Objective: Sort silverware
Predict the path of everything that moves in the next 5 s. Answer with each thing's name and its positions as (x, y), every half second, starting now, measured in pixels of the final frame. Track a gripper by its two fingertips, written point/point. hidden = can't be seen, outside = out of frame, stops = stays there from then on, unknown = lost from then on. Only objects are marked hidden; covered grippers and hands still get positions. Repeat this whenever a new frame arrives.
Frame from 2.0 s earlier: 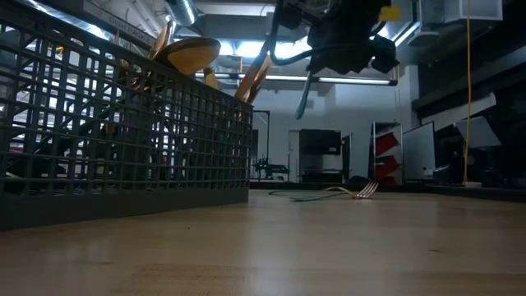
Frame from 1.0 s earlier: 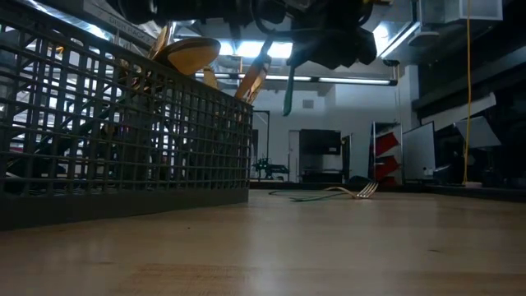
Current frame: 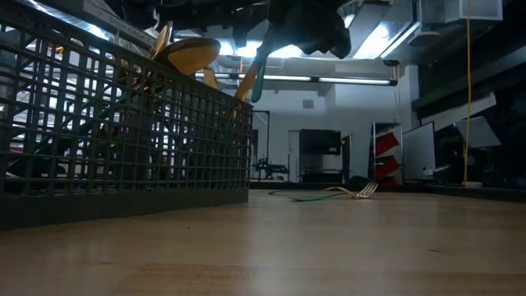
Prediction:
gold knife with green handle: (265, 54) (260, 49) (256, 44) (243, 34) (196, 3) (218, 39) (244, 71) (239, 84) (232, 97) (229, 100) (227, 101)
robot's left gripper: (278, 6)/outside outside (279, 1)/(279, 1) outside outside outside (277, 16)/(277, 16) (255, 54)/(254, 53) (252, 61)/(245, 51) (227, 11)/outside (218, 9)/outside
robot's right gripper: (267, 52)/(265, 51) (262, 49)/(261, 48) (265, 51)/(257, 45) (270, 39)/(264, 30) (304, 32)/(301, 25) (340, 99)/(336, 97) (350, 157)/(346, 154) (328, 159)/(326, 157) (327, 174)/(326, 169) (326, 194)/(327, 188) (325, 199)/(326, 196)

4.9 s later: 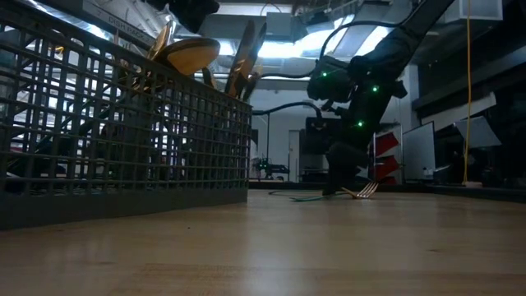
gold fork with green handle: (319, 192) (316, 189) (319, 151) (318, 108) (300, 53) (289, 43) (278, 32) (278, 35) (279, 38) (279, 39) (280, 42)
robot's left gripper: (218, 9)/outside (219, 8)/outside (205, 1)/outside (204, 1)/outside outside (260, 6)/(261, 6) (268, 39)/(271, 45) (269, 36)/(271, 39) stops
robot's right gripper: (326, 199)/(326, 195) (326, 198)/(326, 198) (335, 173)/(335, 173) (322, 112)/(322, 112) (305, 50)/(305, 49) (286, 31)/(285, 30) (285, 31)/(285, 30) (284, 32)/(283, 31) (285, 39)/(285, 38) (286, 41)/(286, 40) (287, 48)/(287, 47)

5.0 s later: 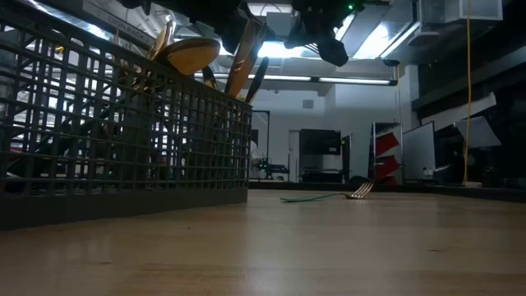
gold fork with green handle: (280, 42) (280, 42) (279, 42) (279, 43) (276, 42) (274, 42) (245, 29) (220, 12) (234, 2) hidden hidden
robot's left gripper: (273, 34)/(274, 37) (272, 37)/(273, 38) (271, 40)/(272, 43) (271, 40)/(272, 43) (272, 41)/(272, 41) (269, 39)/(269, 39) (225, 37)/(225, 37) (208, 19)/(208, 19) outside stops
robot's right gripper: (287, 48)/(287, 47) (286, 48)/(286, 47) (285, 48)/(285, 47) (283, 48)/(283, 47) (283, 48)/(283, 47) (284, 47)/(284, 39) (310, 38)/(310, 30) (323, 31)/(322, 35) (278, 4)/(277, 9) outside outside

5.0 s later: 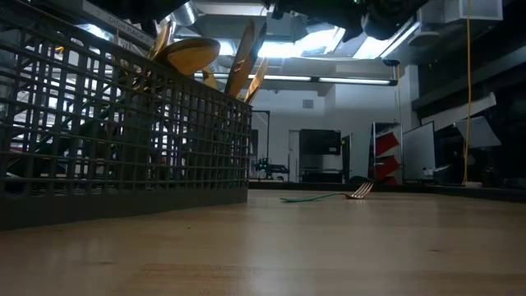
gold fork with green handle: hidden hidden hidden (192, 2) (196, 2) (192, 81) (172, 99) (160, 109) stops
robot's left gripper: outside outside (189, 0)/outside (159, 24)/(152, 10) (156, 25)/(149, 11) (157, 27)/(150, 13) stops
robot's right gripper: outside outside outside outside outside (214, 27)/(213, 27) (213, 41)/(210, 40) (289, 43)/(287, 44) (352, 106)/(353, 106) (361, 166)/(367, 168) (362, 190)/(368, 193)

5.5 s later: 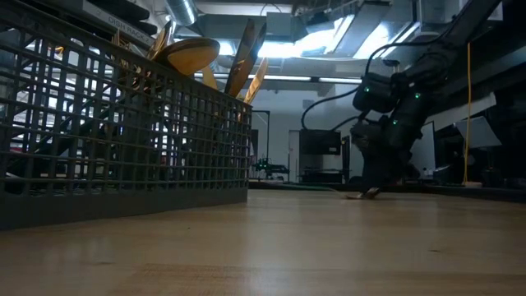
gold fork with green handle: (324, 190) (322, 190) (319, 190) (317, 190) hidden hidden hidden hidden (262, 27) (258, 29) (174, 81)
robot's left gripper: (158, 28)/(151, 16) (158, 28)/(151, 16) (158, 28)/(151, 16) (158, 28)/(151, 16) (158, 29)/(151, 16) (159, 30)/(153, 18) (160, 34)/(156, 23) (160, 35)/(156, 24) (160, 34)/(156, 24) (160, 34)/(156, 24) (152, 16)/(147, 7)
robot's right gripper: (362, 194)/(368, 199) (365, 189)/(372, 196) (365, 190)/(373, 198) (364, 191)/(365, 192) (348, 146)/(349, 146) (317, 34)/(317, 34) outside (260, 8)/(260, 7) (241, 41)/(241, 40) (240, 40)/(237, 35) (267, 22)/(264, 12)

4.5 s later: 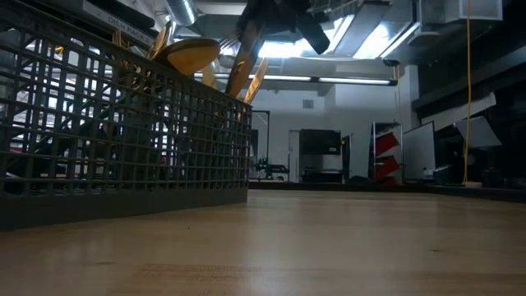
gold fork with green handle: (258, 29) (174, 81) (140, 106) stops
robot's left gripper: (160, 34)/(156, 24) (152, 16)/(147, 7) (138, 31)/(134, 26) (142, 60)/(140, 56) (144, 76)/(142, 73) stops
robot's right gripper: (240, 40)/(237, 35) (267, 22)/(264, 12) (332, 17)/(329, 19) (362, 57)/(361, 61) (401, 64)/(398, 72) (412, 68)/(409, 75) (403, 87)/(400, 93) stops

